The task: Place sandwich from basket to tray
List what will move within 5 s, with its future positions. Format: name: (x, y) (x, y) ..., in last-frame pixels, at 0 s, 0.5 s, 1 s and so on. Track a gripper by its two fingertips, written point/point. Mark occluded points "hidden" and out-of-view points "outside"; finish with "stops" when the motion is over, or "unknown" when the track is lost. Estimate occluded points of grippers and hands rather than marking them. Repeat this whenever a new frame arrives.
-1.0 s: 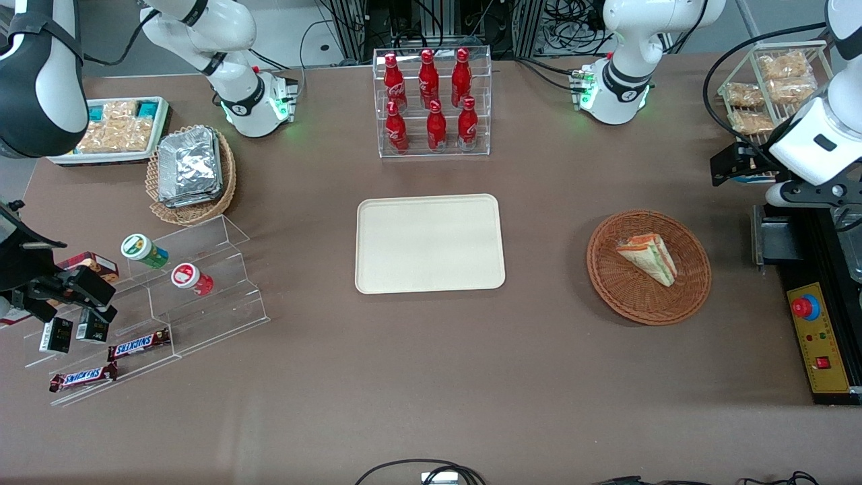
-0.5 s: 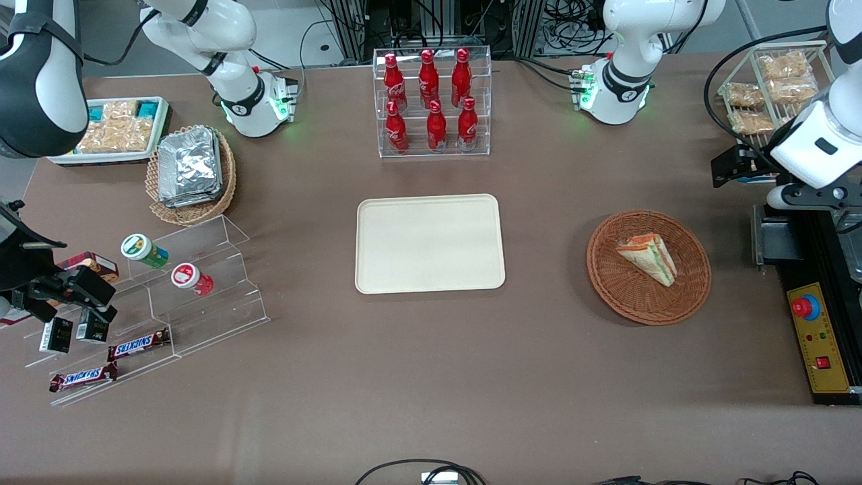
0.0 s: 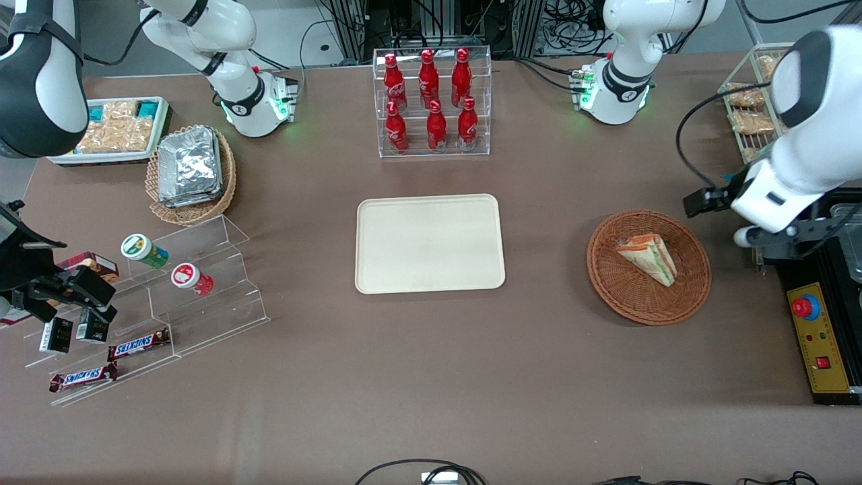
wrapped triangular sandwich: (649, 257) (649, 257) (649, 257) (649, 257) (649, 257) (649, 257) (650, 259) (657, 255) (660, 250) (585, 246) (525, 237)
gripper: (690, 213)/(740, 206) (666, 231)/(708, 220) (668, 241)/(702, 222) (656, 255)/(683, 232) (646, 258)/(671, 236) (640, 262)/(664, 240) (646, 258)/(654, 250) (665, 250)/(674, 245) (661, 238)/(668, 238) (585, 225)/(593, 226) (514, 216)/(521, 217)

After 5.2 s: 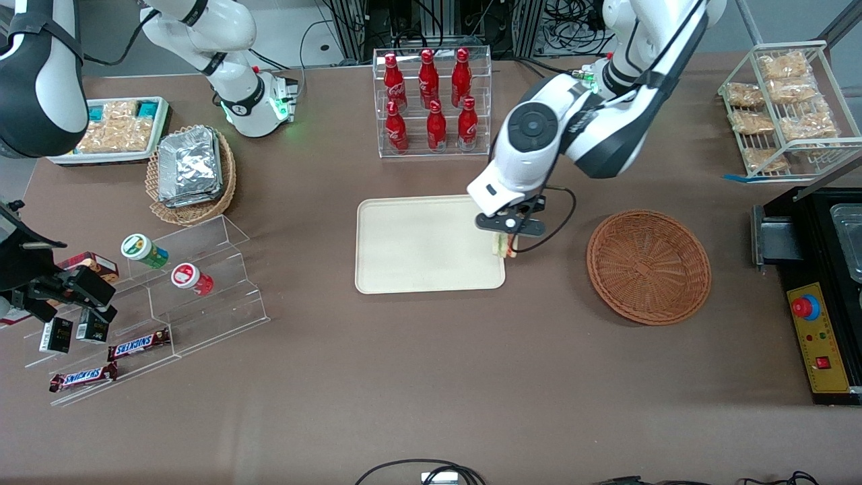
wrapped triangular sandwich: (504, 234) (486, 233) (473, 231) (464, 230) stops
gripper: (503, 213)/(510, 214) (478, 218)/(485, 219) (467, 219)/(473, 220) (461, 221)/(467, 222) (450, 223)/(477, 226) (449, 246)/(487, 240) (503, 275)/(542, 258) (574, 291)/(613, 268) (652, 260)/(698, 240) (679, 250)/(728, 231) (733, 208)/(790, 200)

